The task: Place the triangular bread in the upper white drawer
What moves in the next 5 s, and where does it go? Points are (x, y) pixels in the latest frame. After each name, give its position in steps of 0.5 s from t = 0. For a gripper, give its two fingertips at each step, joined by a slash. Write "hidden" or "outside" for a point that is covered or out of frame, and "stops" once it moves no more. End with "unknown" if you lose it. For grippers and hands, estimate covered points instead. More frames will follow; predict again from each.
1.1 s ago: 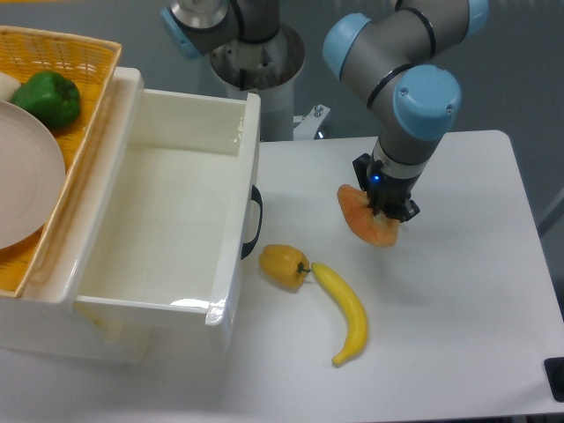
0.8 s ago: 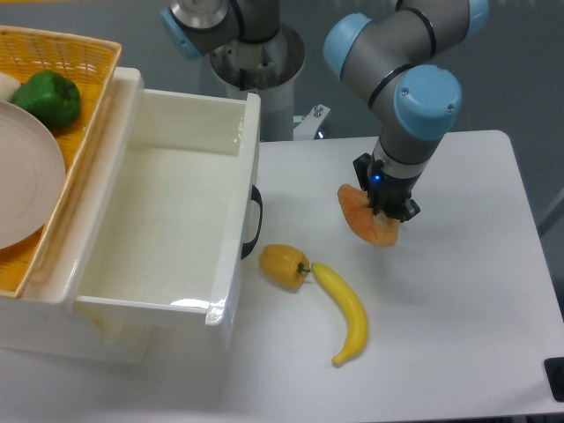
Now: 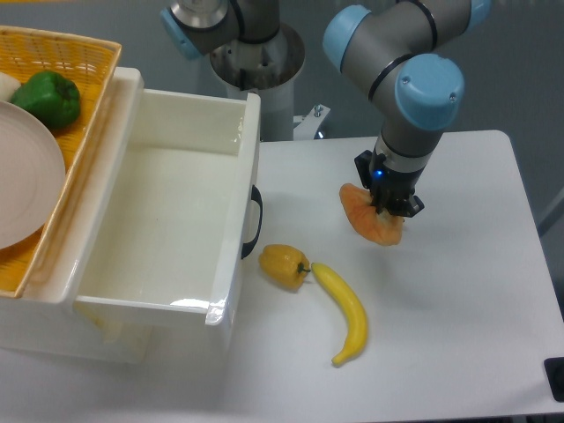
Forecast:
triangular bread: (370, 216) (373, 214) (365, 201) (326, 189) (284, 181) (244, 171) (195, 186) (154, 271) (148, 278) (142, 284) (137, 290)
gripper: (377, 211)/(373, 207) (381, 211)/(377, 207) (372, 194)/(367, 190) (333, 179)/(327, 176) (289, 177)/(282, 174) (256, 162)/(248, 158) (207, 164)/(193, 156) (209, 169)/(166, 143) (237, 175)/(183, 145) (285, 184)/(230, 161) (352, 177)/(299, 156)

